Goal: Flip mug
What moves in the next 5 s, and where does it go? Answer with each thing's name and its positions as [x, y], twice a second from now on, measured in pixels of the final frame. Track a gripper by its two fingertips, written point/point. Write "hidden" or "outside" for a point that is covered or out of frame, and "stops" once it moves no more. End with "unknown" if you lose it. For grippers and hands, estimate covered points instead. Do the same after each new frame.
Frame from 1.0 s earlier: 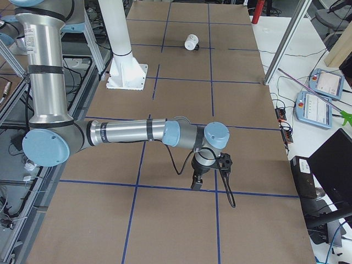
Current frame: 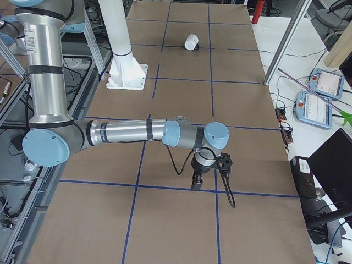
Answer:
white mug with black handle: [191, 42] [191, 42] [191, 42] [191, 42] [191, 42] [191, 42] [191, 42] [190, 43] [190, 45] [192, 52] [193, 60]
left gripper: outside outside [197, 15]/[197, 14] [197, 21]/[197, 21] [196, 27]/[196, 28] [195, 33]/[195, 36] [192, 36]/[192, 37] [189, 39]/[190, 39] [189, 42]/[189, 40] [192, 50]/[192, 48] [195, 60]/[194, 58]

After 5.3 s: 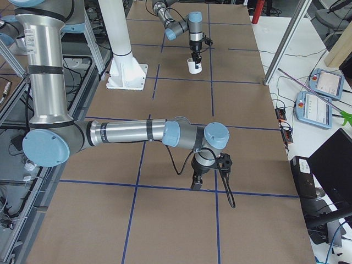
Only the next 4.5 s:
white mug with black handle: [194, 65] [192, 70] [191, 73] stops
left gripper: [197, 67]/[196, 65] [195, 72]/[194, 70] [195, 67]/[194, 64] [199, 43]/[198, 41] [203, 19]/[202, 17] outside outside outside outside outside

